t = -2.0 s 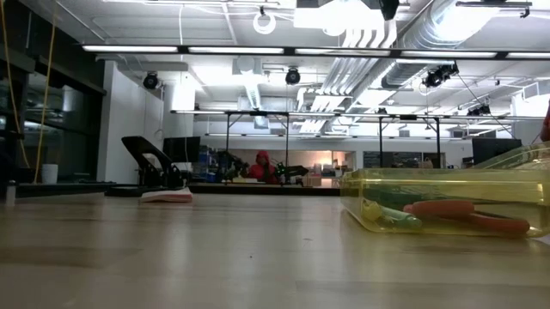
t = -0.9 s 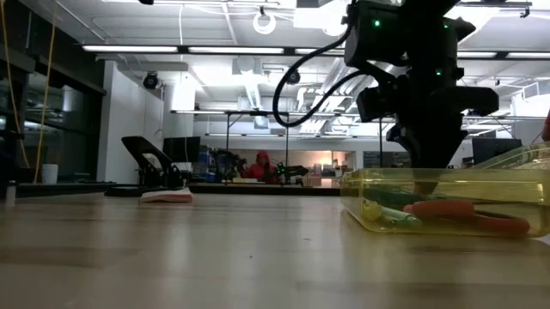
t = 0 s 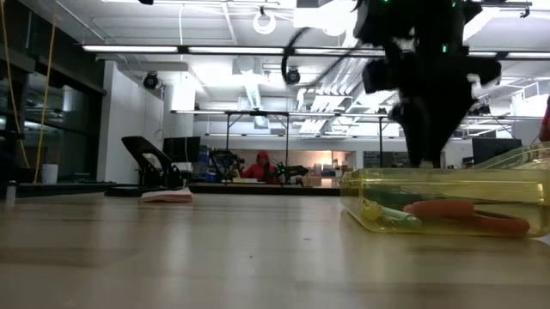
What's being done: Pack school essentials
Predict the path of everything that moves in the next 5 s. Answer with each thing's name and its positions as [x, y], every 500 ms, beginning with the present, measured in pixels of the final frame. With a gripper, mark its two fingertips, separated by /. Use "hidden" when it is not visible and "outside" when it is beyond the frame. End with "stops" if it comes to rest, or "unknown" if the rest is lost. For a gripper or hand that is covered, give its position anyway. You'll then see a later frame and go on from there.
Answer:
robot's left gripper: outside outside outside outside [66, 94]/[11, 73] [14, 182]/outside [16, 212]/outside [40, 210]/outside outside outside outside
robot's right gripper: [430, 164]/[417, 167] outside outside outside outside outside outside outside stops

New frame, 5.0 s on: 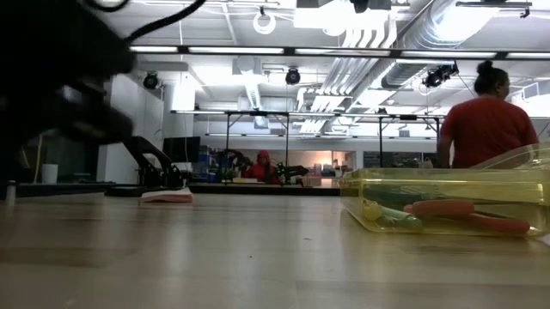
small green box: hidden hidden hidden hidden hidden hidden hidden [337, 9] [344, 15] [368, 49] [408, 142]
robot's right gripper: outside outside outside outside/[286, 1] outside outside outside [315, 0]/[315, 0] [340, 7]/[340, 7] [362, 52]/[362, 53] [421, 161]/[421, 161]

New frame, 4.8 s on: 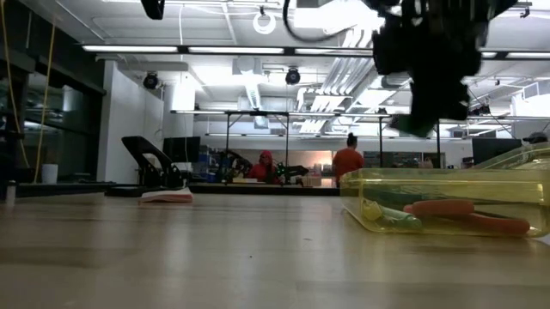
small green box: [412, 124] [402, 170] [401, 178] [400, 173] [414, 197] stops
robot's left gripper: outside outside outside outside outside outside outside outside [189, 98]/[194, 90] [180, 168]/[184, 164] [185, 178]/[188, 175]
robot's right gripper: [413, 128]/[413, 128] [404, 188]/[404, 188] [394, 192]/[404, 197] [378, 149]/[405, 167] [380, 149]/[407, 168] [314, 28]/[319, 54] outside outside outside outside outside

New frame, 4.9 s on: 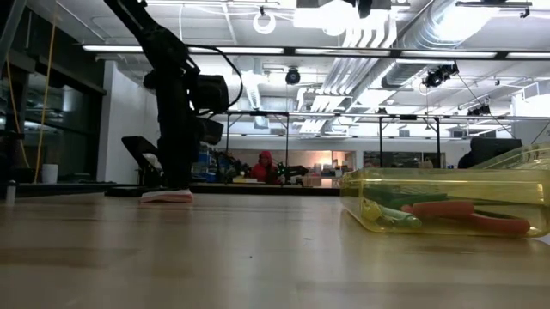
pink sticky note pad: [167, 196] [165, 197] [166, 196] [178, 163] [204, 84] [229, 5] [244, 4] [261, 5] [270, 6] [272, 5] [285, 5]
robot's left gripper: [186, 178]/[189, 175] [183, 182]/[183, 181] [183, 183]/[183, 183] [194, 155]/[194, 154] [206, 75]/[206, 75] outside outside outside outside outside outside
robot's right gripper: outside outside outside outside outside outside outside/[304, 0] outside/[290, 18] outside/[288, 23] outside outside

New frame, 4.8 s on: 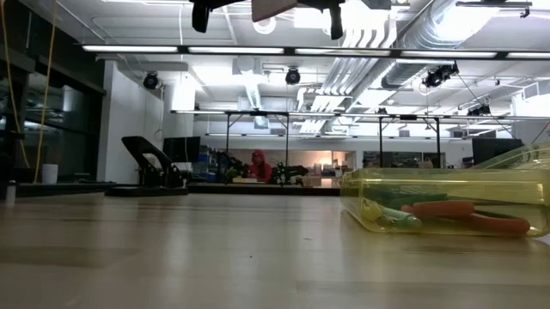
pink sticky note pad: [274, 4] [300, 6] [326, 8] [334, 11] [392, 103] [397, 159] [397, 174] [400, 182] [402, 186] stops
robot's right gripper: outside [319, 18]/[320, 18] [336, 1]/[336, 1] outside [394, 103]/[394, 103] [390, 154]/[390, 154] [383, 158]/[391, 165] [401, 147]/[424, 163] [358, 30]/[364, 54] outside outside

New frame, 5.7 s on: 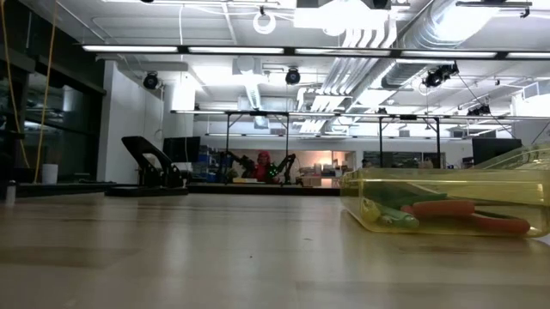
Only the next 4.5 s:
robot's left gripper: outside outside [148, 15]/[148, 15] [144, 49]/[144, 49] [142, 57]/[142, 57] stops
robot's right gripper: outside outside outside outside outside outside [429, 13]/[429, 13] [437, 36]/[437, 36] [435, 73]/[435, 73] [431, 78]/[431, 78]

